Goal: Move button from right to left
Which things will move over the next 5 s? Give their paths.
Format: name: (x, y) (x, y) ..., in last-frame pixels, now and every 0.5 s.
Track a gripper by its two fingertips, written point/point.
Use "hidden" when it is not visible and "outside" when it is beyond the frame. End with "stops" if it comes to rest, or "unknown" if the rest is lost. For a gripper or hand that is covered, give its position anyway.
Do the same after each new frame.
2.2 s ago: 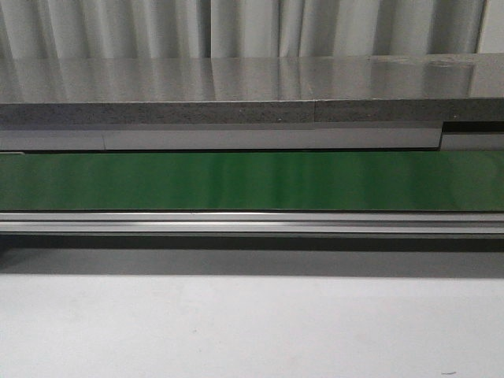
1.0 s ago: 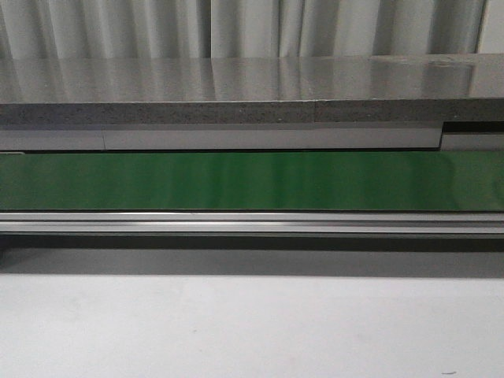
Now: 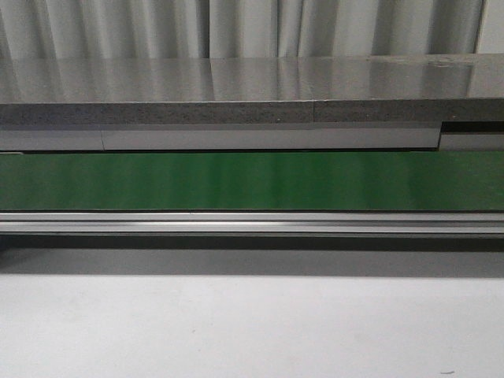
black push button with yellow cap: hidden hidden hidden hidden hidden (463, 172) (426, 172) (389, 172) (350, 172) (313, 172) (275, 172)

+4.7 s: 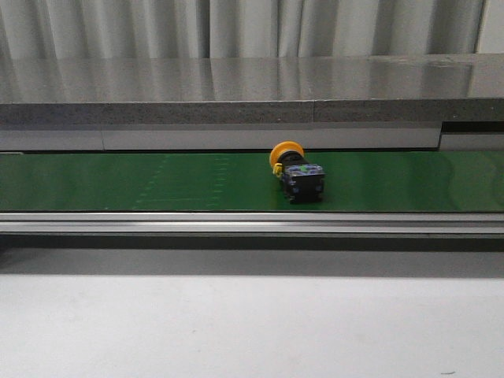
black push button with yellow cap: (298, 172) (261, 172) (224, 172) (187, 172) (151, 172) (115, 172) (77, 172) (45, 172) (25, 172) hidden hidden
black gripper: outside outside outside outside (0, 114)/(31, 106) (13, 131)/(70, 124) (19, 157)/(98, 153) (8, 172)/(75, 172) (0, 179)/(38, 179) outside outside

